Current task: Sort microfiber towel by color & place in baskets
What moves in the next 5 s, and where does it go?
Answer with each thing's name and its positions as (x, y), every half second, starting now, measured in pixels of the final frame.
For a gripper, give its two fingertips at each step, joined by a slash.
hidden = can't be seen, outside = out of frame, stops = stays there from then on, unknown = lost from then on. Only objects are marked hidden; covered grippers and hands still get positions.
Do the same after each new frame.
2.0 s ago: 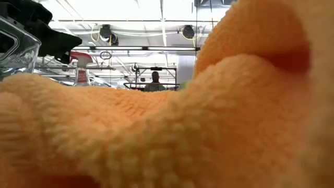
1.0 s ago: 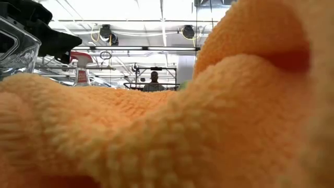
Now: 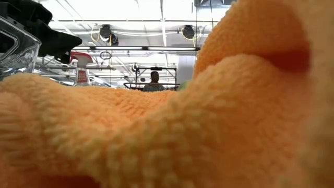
robot's left gripper: (80, 42)/(78, 41) (80, 42)/(78, 41) (80, 42)/(78, 41) (80, 42)/(78, 41) (80, 42)/(78, 41) (80, 42)/(78, 41) (81, 26)/(79, 25) outside outside outside outside
robot's right gripper: (274, 49)/(274, 49) (274, 49)/(274, 49) (274, 49)/(274, 49) (274, 49)/(274, 49) (274, 49)/(274, 49) (274, 49)/(274, 49) (274, 49)/(274, 49) (274, 49)/(274, 49) (274, 49)/(274, 49) (274, 35)/(274, 35) (272, 22)/(272, 22)

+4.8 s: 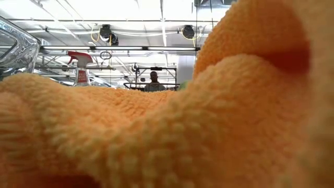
robot's left gripper: outside outside outside outside outside (97, 27)/(97, 26) (95, 54)/(95, 54) (84, 82)/(87, 83) (84, 92)/(91, 94) (88, 103)/(95, 107) (94, 108)/(94, 109)
robot's right gripper: (274, 21)/(274, 21) (271, 2)/(271, 2) outside outside (225, 10)/(225, 10) (224, 34)/(224, 34) (241, 46)/(241, 46) (242, 49)/(242, 49) (242, 50)/(242, 50) (239, 50)/(239, 50) (241, 55)/(241, 55)

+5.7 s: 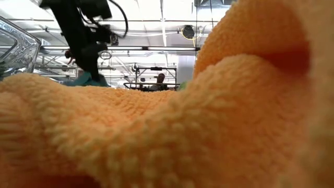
teal microfiber towel: (88, 92) (89, 82) (93, 70) (107, 51) (130, 44) (163, 37) (180, 34) (186, 35) (187, 34) (191, 29) (201, 23)
robot's left gripper: (97, 79)/(98, 79) (95, 58)/(95, 58) (99, 42)/(99, 42) (106, 18)/(106, 18) (134, 7)/(134, 7) (163, 0)/(163, 0) outside outside outside (177, 4)/outside (155, 30)/(157, 24)
robot's right gripper: (240, 58)/(240, 58) (240, 59)/(240, 59) (239, 60)/(239, 60) (236, 56)/(236, 56) (235, 55)/(235, 55) (217, 29)/(217, 30) outside/(202, 6) (194, 11)/(198, 23) (183, 36)/(185, 41) (192, 37)/(192, 37) (202, 21)/(202, 21)

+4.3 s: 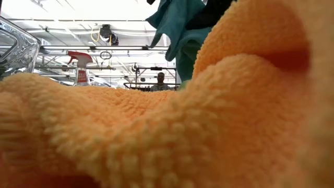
teal microfiber towel: (187, 31) (197, 25) (207, 20) (203, 17) (187, 28) (180, 51) (176, 69) (173, 85) hidden hidden hidden
robot's left gripper: outside (160, 22)/(162, 14) (149, 36)/(151, 34) (143, 29)/(145, 26) (141, 41)/(143, 40) (149, 41)/(151, 39) (152, 42)/(153, 39) stops
robot's right gripper: (186, 36)/(186, 36) (200, 29)/(200, 29) (201, 10)/(201, 10) (196, 3)/(196, 3) (178, 22)/(178, 22) (171, 47)/(171, 47) (170, 65)/(170, 65) (170, 89)/(170, 89) (168, 105)/(168, 105) (168, 111)/(168, 111) (172, 110)/(173, 110)

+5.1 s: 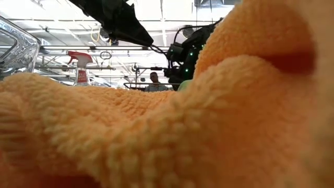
robot's left gripper: (151, 44)/(153, 42) (151, 44)/(152, 42) (150, 45)/(152, 42) (150, 45)/(152, 43) (150, 46)/(151, 43) (156, 35)/(157, 31) (157, 32)/(158, 27) (157, 32)/(158, 27) (157, 32)/(158, 27) (159, 39)/(159, 34) (169, 35)/(170, 30)
robot's right gripper: (174, 108)/(175, 108) (172, 100)/(172, 100) (171, 117)/(171, 117) (173, 113)/(175, 113) (190, 74)/(193, 77) (227, 33)/(229, 37) (261, 41)/(258, 44) (285, 98)/(276, 95) (295, 132)/(285, 123) (290, 143)/(285, 138) (285, 141)/(284, 141)

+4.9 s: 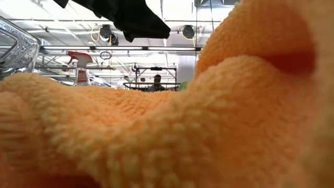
teal microfiber towel: (249, 18) (237, 19) (225, 19) (212, 20) (198, 21) (190, 23) (187, 24) (187, 30) (177, 44) (166, 55) (174, 64)
robot's left gripper: (168, 35)/(169, 31) (169, 34)/(170, 30) (174, 31)/(177, 21) (189, 32)/(197, 18) (188, 29)/(197, 17) (186, 28)/(195, 18) (186, 30)/(187, 30) (177, 36)/(178, 36) (169, 40)/(170, 40) (162, 50)/(162, 50) (169, 54)/(169, 54)
robot's right gripper: (287, 142)/(287, 142) (266, 111)/(266, 111) (232, 54)/(232, 54) (211, 24)/(211, 24) (190, 15)/(190, 16) (184, 16)/(184, 16) (183, 19)/(183, 20) (191, 25)/(196, 33) (197, 39)/(202, 44) (198, 42)/(203, 46) (200, 37)/(204, 42)

